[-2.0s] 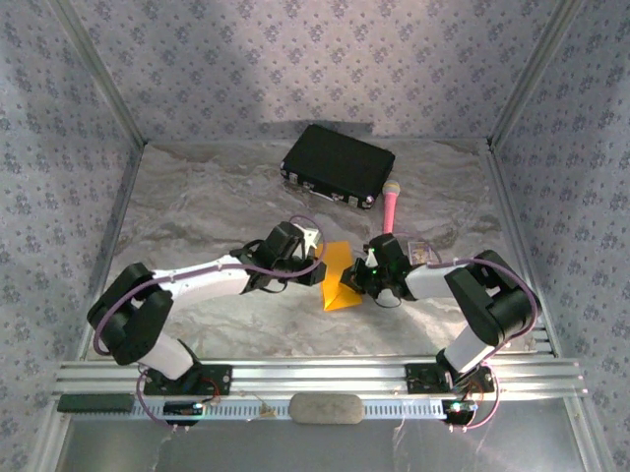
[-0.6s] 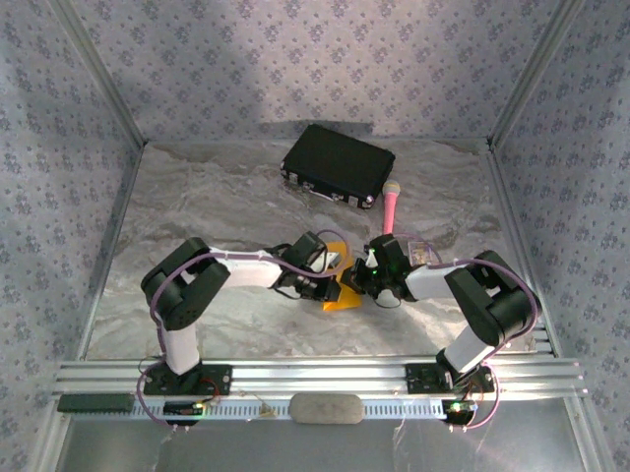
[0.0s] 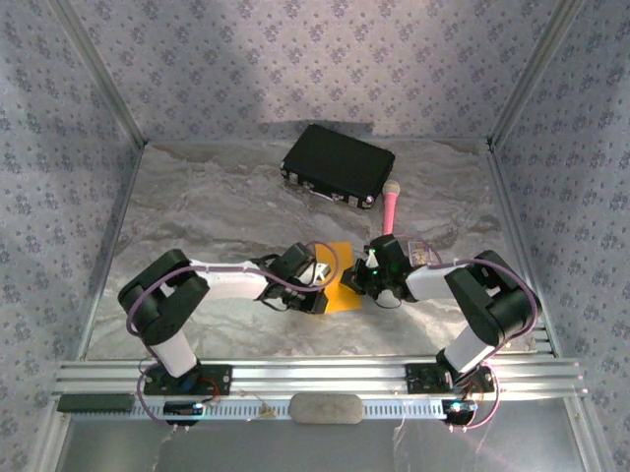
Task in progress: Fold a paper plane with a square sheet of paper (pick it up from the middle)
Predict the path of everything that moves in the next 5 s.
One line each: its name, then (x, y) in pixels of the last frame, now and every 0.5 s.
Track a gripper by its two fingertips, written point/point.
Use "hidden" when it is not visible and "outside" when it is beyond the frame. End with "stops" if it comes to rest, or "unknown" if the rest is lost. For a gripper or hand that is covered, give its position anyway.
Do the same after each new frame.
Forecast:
robot's left gripper: (324, 309)/(325, 310) (334, 295)/(334, 295) (335, 303)/(335, 303) (322, 315)/(322, 315) (335, 294)/(335, 294) (332, 299)/(332, 299) stops
robot's right gripper: (341, 281)/(341, 282) (341, 281)/(342, 281) (341, 281)/(342, 282) (342, 281)/(342, 282) (342, 281)/(342, 281) (345, 278)/(345, 278) (342, 282)/(342, 282) (359, 268)/(359, 268) (353, 278)/(353, 278) (352, 274)/(352, 275) (342, 287)/(342, 287)

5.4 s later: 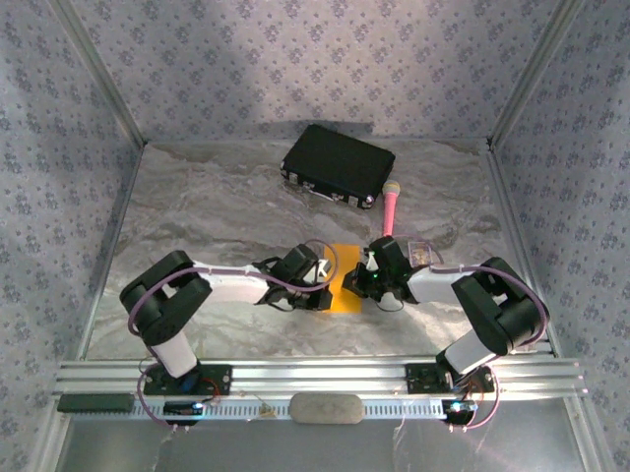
robot's left gripper: (331, 305)/(331, 305) (330, 306)/(330, 306) (332, 305)/(332, 305) (332, 305)/(332, 305) (329, 306)/(331, 306) (335, 279)/(338, 280) (332, 286)/(332, 286) (332, 286)/(332, 286) (332, 286)/(332, 286) (332, 287)/(333, 287) (326, 286)/(332, 286)
robot's right gripper: (343, 285)/(343, 285) (335, 289)/(335, 289) (341, 287)/(342, 288) (360, 275)/(360, 275) (360, 275)/(362, 277) (361, 295)/(366, 298) (353, 304)/(362, 309) (349, 301)/(358, 308) (346, 281)/(355, 288) (347, 276)/(353, 281) (350, 276)/(351, 277)

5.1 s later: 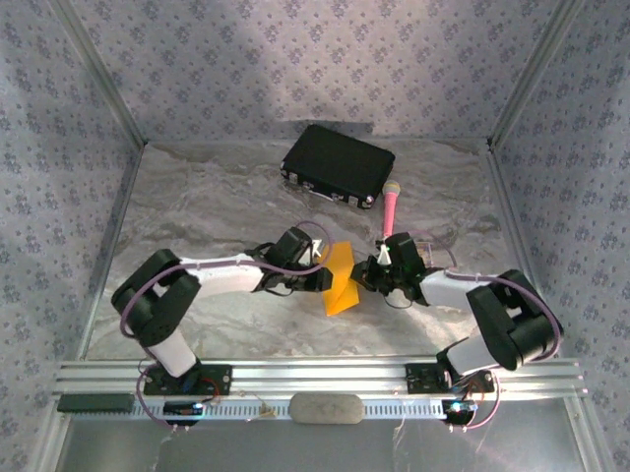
orange sheet of paper: (341, 277) (349, 264) (366, 262) (373, 265) (358, 277) (329, 275) (340, 277) (352, 278) (341, 278) stops
robot's left gripper: (323, 283)/(331, 283) (298, 256)/(314, 258) (267, 253)/(297, 253) (249, 256)/(280, 251) (236, 258)/(267, 251) (233, 260)/(264, 252) (232, 260)/(263, 251) (231, 263)/(262, 253) (219, 268)/(250, 255) (234, 270)/(260, 261) (278, 276)/(294, 271)
robot's right gripper: (350, 275)/(351, 276) (353, 260)/(355, 260) (368, 261)/(369, 261) (373, 264)/(373, 264) (353, 272)/(354, 271) (319, 274)/(321, 273) (350, 255)/(351, 255) (365, 262)/(366, 262) (325, 276)/(331, 274) (332, 272)/(343, 273) (347, 280)/(351, 282)

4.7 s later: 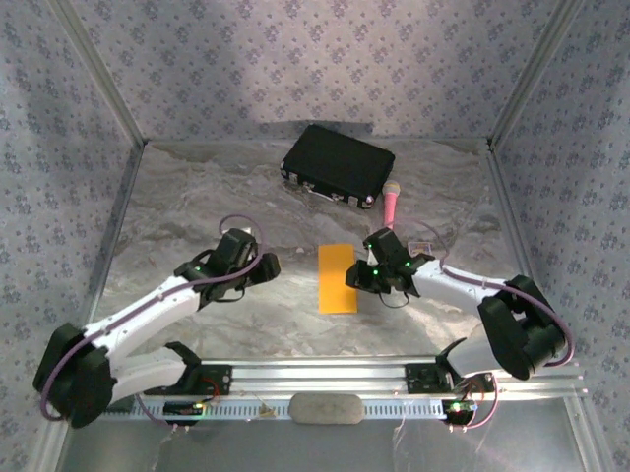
orange sheet of paper: (337, 278) (337, 278) (337, 278) (337, 278) (337, 278) (337, 278) (335, 277) (334, 277) (332, 276) (326, 273) (323, 272)
robot's left gripper: (256, 271)/(275, 265) (292, 278)/(307, 274) (304, 276)/(317, 271) (311, 275)/(324, 271) (316, 277)/(327, 273) (319, 281)/(328, 278) (322, 282)/(329, 280) (324, 280)/(325, 280) (321, 278)/(321, 278) (314, 275)/(314, 275) (311, 275)/(312, 275)
robot's right gripper: (348, 280)/(355, 282) (347, 280)/(350, 282) (353, 277)/(355, 278) (348, 282)/(350, 283) (349, 285)/(350, 286) (349, 285)/(350, 286) (349, 285)/(350, 286) (348, 283)/(350, 285) (346, 279)/(359, 284) (336, 283)/(352, 280) (317, 310)/(330, 295)

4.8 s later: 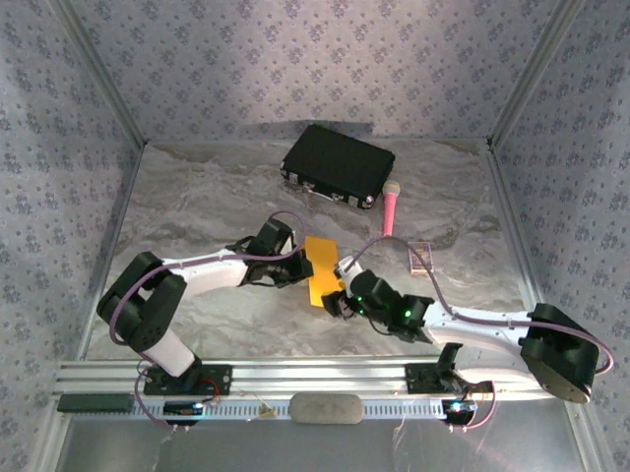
orange sheet of paper: (323, 272) (323, 272) (323, 272) (323, 272) (320, 271) (315, 271) (314, 278) (314, 284) stops
robot's left gripper: (312, 274)/(312, 274) (311, 275)/(311, 275) (311, 275)/(311, 275) (311, 275)/(311, 275) (311, 276)/(311, 275) (289, 271)/(307, 264) (288, 265)/(298, 262) (307, 260)/(309, 259) (312, 267)/(313, 267) stops
robot's right gripper: (325, 294)/(340, 284) (308, 313)/(320, 295) (311, 307)/(319, 295) (313, 301)/(317, 296) (319, 297)/(319, 296) (318, 296)/(318, 296) (315, 300)/(315, 300) (309, 303)/(309, 303) (309, 304)/(309, 304) (319, 296)/(319, 296) (321, 294)/(321, 294)

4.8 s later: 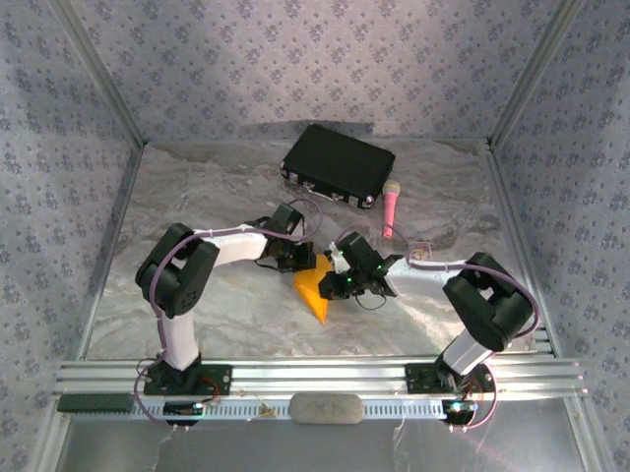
robot's left gripper: (313, 268)/(314, 268) (313, 268)/(314, 268) (313, 268)/(314, 268) (313, 268)/(314, 268) (310, 267)/(314, 267) (299, 263)/(307, 261) (304, 270)/(306, 269) (314, 284)/(314, 284) (315, 284)/(315, 284) (311, 290)/(312, 290) (312, 290)/(312, 289)
robot's right gripper: (320, 293)/(320, 292) (322, 294)/(322, 294) (323, 294)/(323, 294) (323, 294)/(323, 294) (322, 294)/(322, 294) (324, 292)/(324, 292) (324, 290)/(324, 289) (324, 289)/(324, 289) (324, 289)/(324, 289) (324, 289)/(324, 289) (324, 284)/(330, 283)

